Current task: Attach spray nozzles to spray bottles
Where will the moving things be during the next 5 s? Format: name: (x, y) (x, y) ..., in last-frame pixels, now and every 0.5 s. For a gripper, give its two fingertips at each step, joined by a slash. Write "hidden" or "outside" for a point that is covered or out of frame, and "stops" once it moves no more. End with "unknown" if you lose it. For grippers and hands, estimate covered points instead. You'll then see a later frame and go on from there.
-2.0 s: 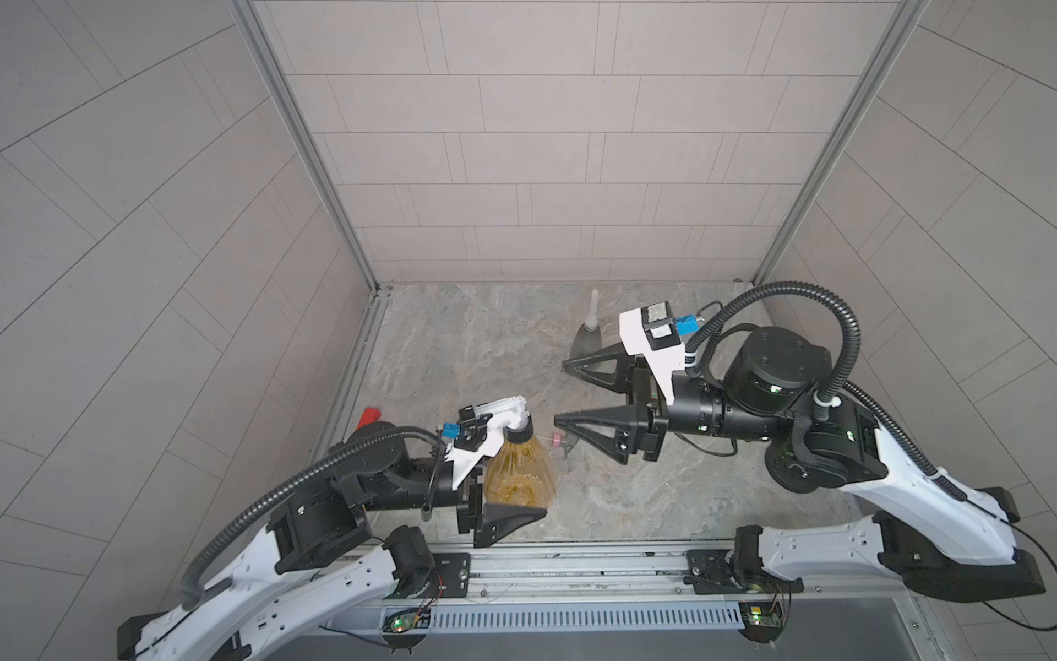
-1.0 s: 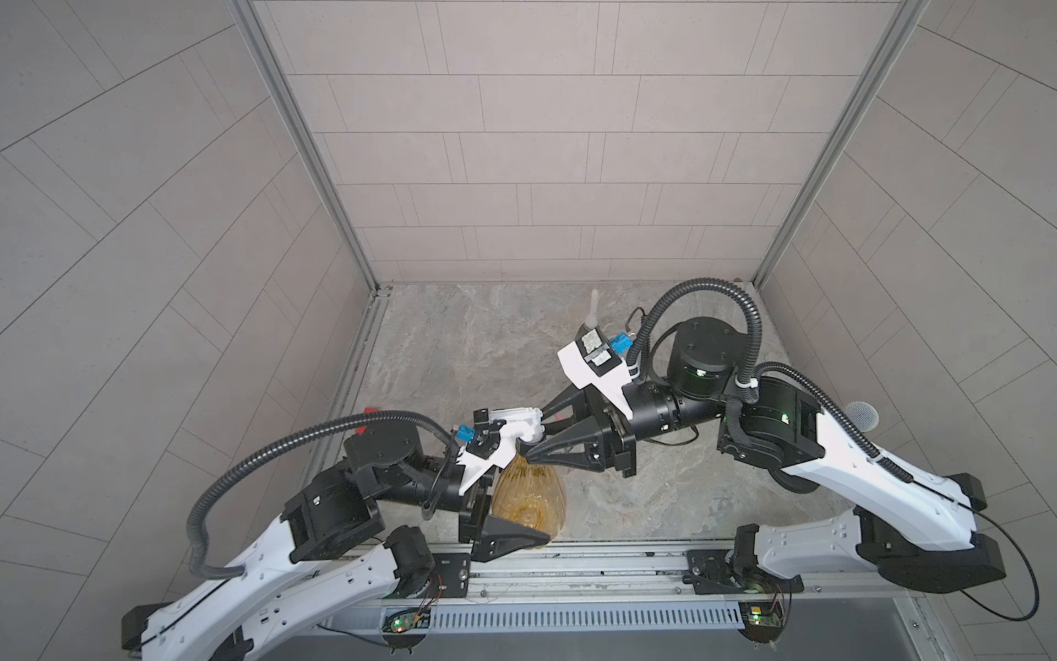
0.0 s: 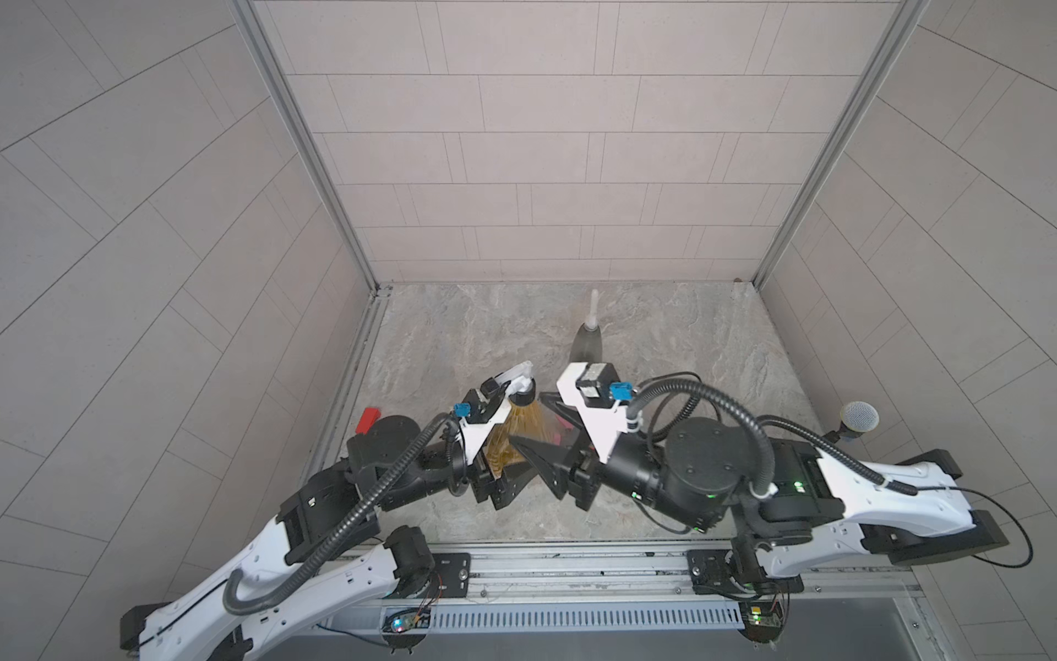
amber translucent bottle: (514, 441) (526, 466) (531, 478) (527, 467) (514, 446) (525, 465) (531, 471) (571, 417) (604, 389) (623, 387) (613, 389)
white spray nozzle with black tip: (512, 383) (520, 406) (528, 413) (522, 403) (514, 388) (522, 403) (534, 403) (591, 359) (624, 340) stops
left gripper: (542, 464)/(514, 416) (555, 500)/(537, 445) (558, 515)/(546, 456) (557, 500)/(539, 445) (545, 471)/(515, 421) (556, 497)/(537, 443) (561, 505)/(545, 449) (539, 483)/(511, 434) (518, 468)/(484, 423) (500, 463)/(467, 417) (496, 463)/(463, 418)
right gripper: (509, 440)/(538, 395) (547, 426)/(558, 371) (527, 444)/(534, 407) (516, 428)/(528, 400) (499, 425)/(528, 390) (528, 424)/(552, 379) (527, 426)/(539, 400) (580, 377)/(596, 363) (613, 358)/(629, 349) (623, 367)/(637, 359) (615, 367)/(630, 358)

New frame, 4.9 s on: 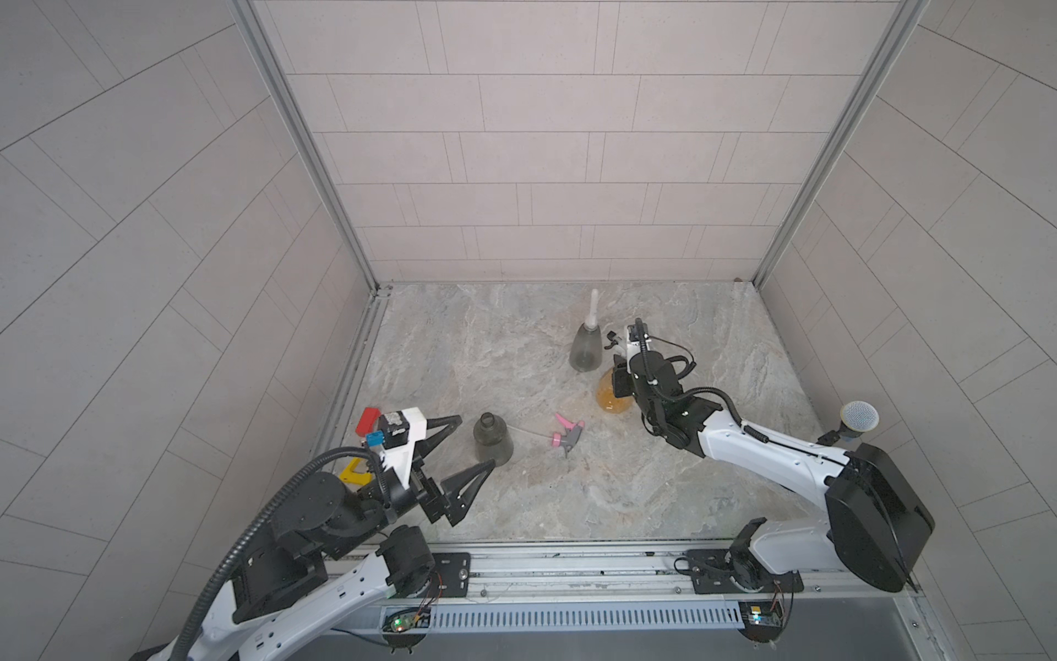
amber translucent bottle: (616, 388) (596, 393) stops
white spray nozzle with black tip: (624, 345) (619, 344) (612, 349) (604, 354) (596, 359) stops
smoky grey translucent bottle: (492, 440) (492, 440) (492, 440) (492, 440) (492, 440) (492, 440) (492, 440) (491, 440) (490, 442) (498, 443) (522, 443)
left gripper: (496, 463)/(462, 418) (497, 463)/(464, 418) (493, 461)/(460, 418) (489, 458)/(454, 417) (489, 459)/(454, 418) (485, 459)/(450, 420) (477, 457)/(441, 420) (471, 458)/(435, 422) (467, 461)/(430, 425) (470, 467)/(435, 428) (484, 478)/(453, 433)
right gripper: (616, 367)/(631, 359) (611, 365)/(624, 357) (607, 371)/(620, 361) (599, 377)/(612, 367) (589, 383)/(608, 372) (577, 387)/(602, 377) (539, 436)/(562, 409) (513, 450)/(533, 420) (495, 439)/(509, 419) (493, 430)/(505, 415) (515, 423)/(528, 408)

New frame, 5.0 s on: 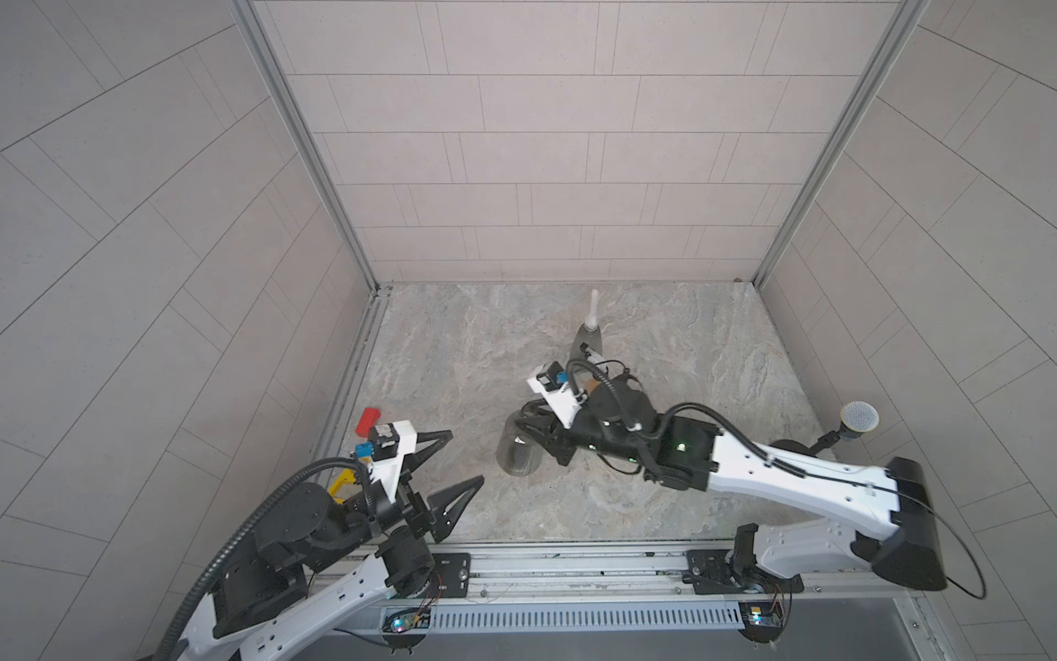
smoky grey translucent bottle: (522, 443) (557, 479) (519, 486) (515, 484) (514, 481) (500, 474) (466, 464) (442, 462) (433, 467) (423, 473) (418, 477)
left gripper: (484, 478)/(453, 433) (537, 521)/(525, 464) (543, 524)/(532, 468) (541, 523)/(530, 467) (539, 521)/(528, 465) (527, 515)/(512, 461) (500, 501)/(474, 451) (482, 491)/(449, 445) (472, 497)/(439, 450) (463, 502)/(429, 455) (457, 506)/(423, 458)
right gripper: (515, 423)/(528, 408) (557, 454)/(561, 431) (514, 449)/(517, 426) (511, 446)/(513, 422) (511, 446)/(514, 412) (538, 428)/(550, 394) (560, 417)/(573, 401) (537, 446)/(538, 429) (528, 449)/(529, 431) (519, 452)/(519, 433) (529, 468)/(526, 447)

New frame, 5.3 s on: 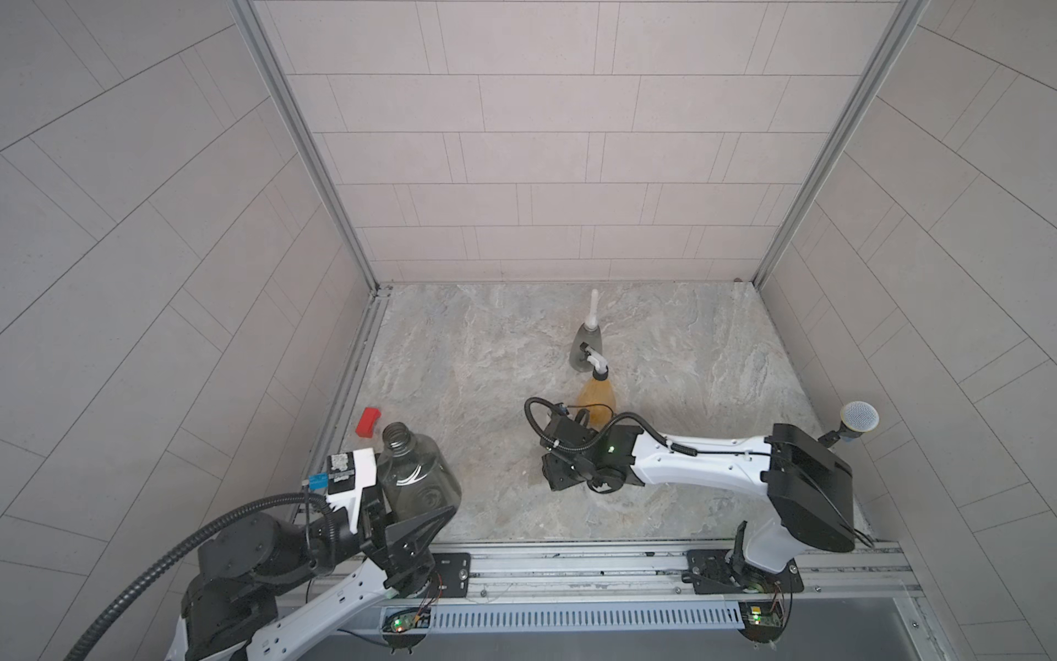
smoky grey translucent bottle: (418, 478) (423, 474) (427, 471) (429, 469) (451, 468) (488, 465) (510, 469) (512, 473) (512, 473) (504, 466) (499, 464)
pink and grey spray nozzle: hidden (565, 441) (565, 443) (565, 445) (563, 407) (559, 345) (530, 314) (524, 306) (489, 327) (494, 365) (507, 396)
left gripper: (456, 507)/(423, 459) (462, 504)/(427, 456) (467, 500)/(432, 452) (469, 499)/(434, 451) (488, 502)/(459, 452) (519, 508)/(499, 453) (535, 519)/(524, 461) (537, 522)/(525, 464) (538, 524)/(525, 464) (533, 514)/(517, 456) (530, 507)/(512, 452)
right gripper: (552, 487)/(545, 464) (563, 475)/(550, 449) (566, 468)/(553, 445) (565, 469)/(553, 447) (563, 425)/(557, 401) (559, 352)/(564, 323) (515, 316)/(532, 288) (504, 307)/(525, 278) (476, 326)/(492, 296) (487, 366)/(497, 336) (500, 404)/(508, 369)

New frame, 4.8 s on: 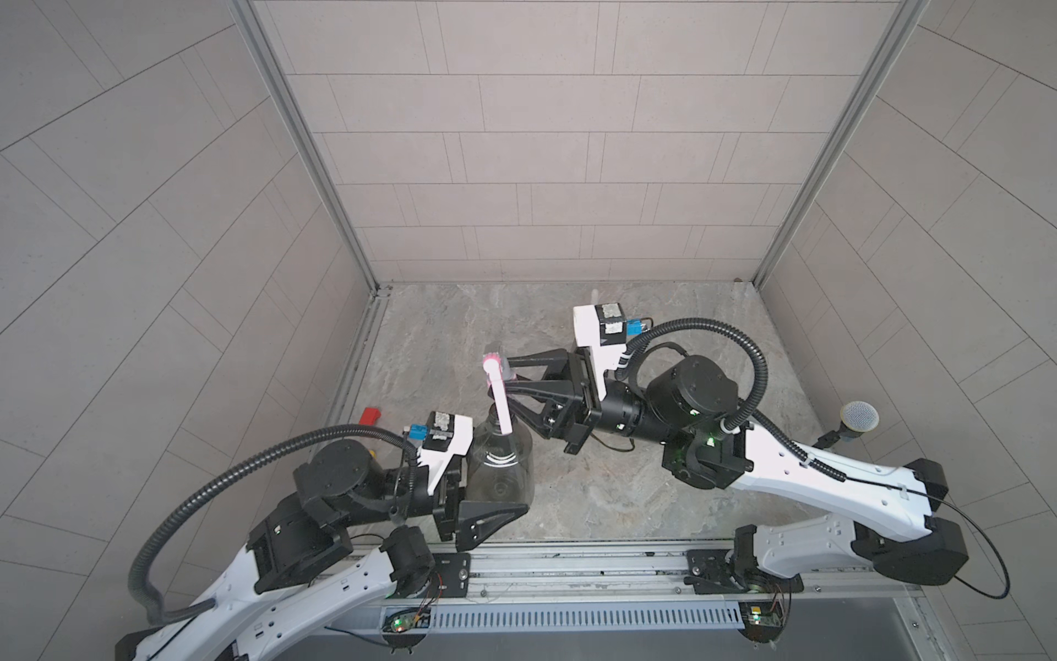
smoky grey translucent bottle: (499, 463) (499, 465) (503, 470) (507, 479) (510, 491) (512, 479) (502, 458) (505, 468) (515, 492) (511, 484) (505, 458)
pink and grey spray nozzle: (497, 388) (521, 407) (520, 421) (512, 429) (509, 436) (510, 418) (494, 391) (498, 394) (516, 410) (515, 405) (514, 384)
left gripper: (530, 507)/(512, 451) (530, 507)/(512, 452) (531, 511)/(516, 456) (533, 523)/(522, 465) (535, 537)/(527, 478) (538, 522)/(527, 464) (536, 494)/(513, 442) (536, 508)/(518, 453) (538, 535)/(530, 476) (536, 525)/(525, 467) (534, 494)/(514, 441)
right gripper: (494, 390)/(500, 360) (510, 424)/(519, 383) (522, 431)/(532, 383) (522, 437)/(530, 387) (515, 454)/(522, 405) (510, 445)/(522, 415) (503, 440)/(524, 405) (522, 466)/(539, 408) (511, 451)/(517, 407) (502, 454)/(515, 417) (494, 459)/(521, 415)

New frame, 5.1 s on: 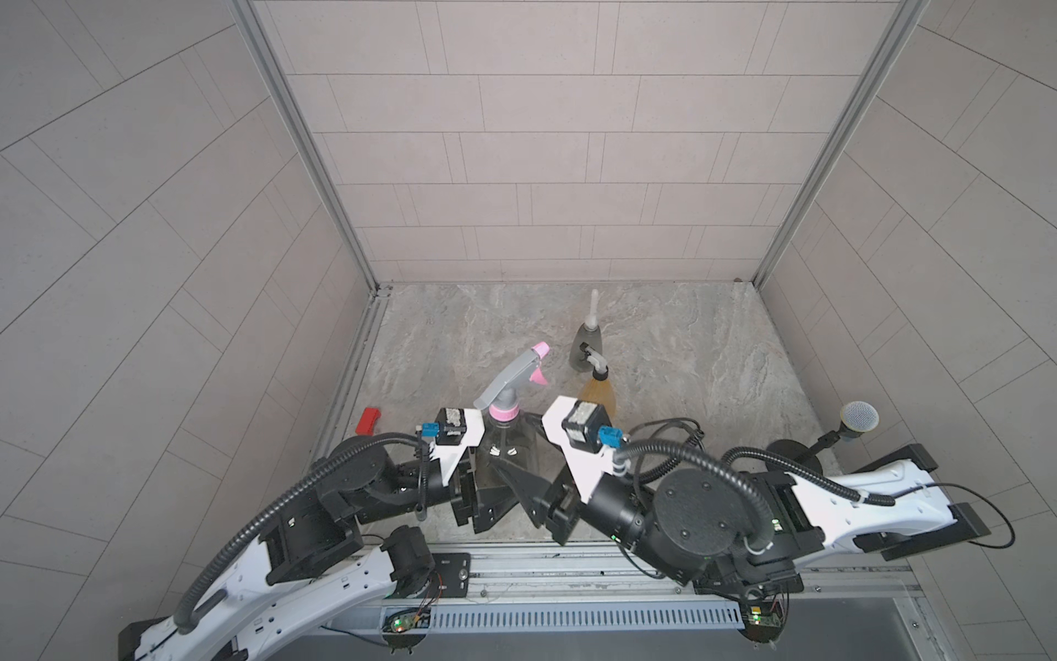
smoky grey translucent bottle: (504, 453) (505, 464) (506, 467) (507, 469) (509, 484) (511, 497) (511, 495) (507, 480) (501, 461) (504, 476) (508, 490)
pink and grey spray nozzle: (514, 380) (517, 392) (515, 410) (514, 428) (515, 441) (517, 450) (522, 450) (509, 438) (491, 412) (494, 422) (498, 433)
left gripper: (533, 487)/(512, 436) (538, 504)/(519, 448) (536, 506)/(519, 451) (535, 510)/(520, 454) (534, 529)/(525, 469) (534, 542)/(527, 481) (535, 541)/(528, 479) (534, 521)/(521, 464) (532, 495)/(512, 444) (532, 515)/(518, 460) (532, 534)/(524, 476)
right gripper: (492, 459)/(522, 415) (565, 405)/(580, 342) (529, 466)/(539, 390) (543, 467)/(550, 402) (544, 441)/(551, 394) (517, 459)/(523, 416) (511, 457)/(518, 422) (505, 444)/(516, 413) (493, 423)/(514, 397) (500, 439)/(516, 406) (507, 455)/(517, 414)

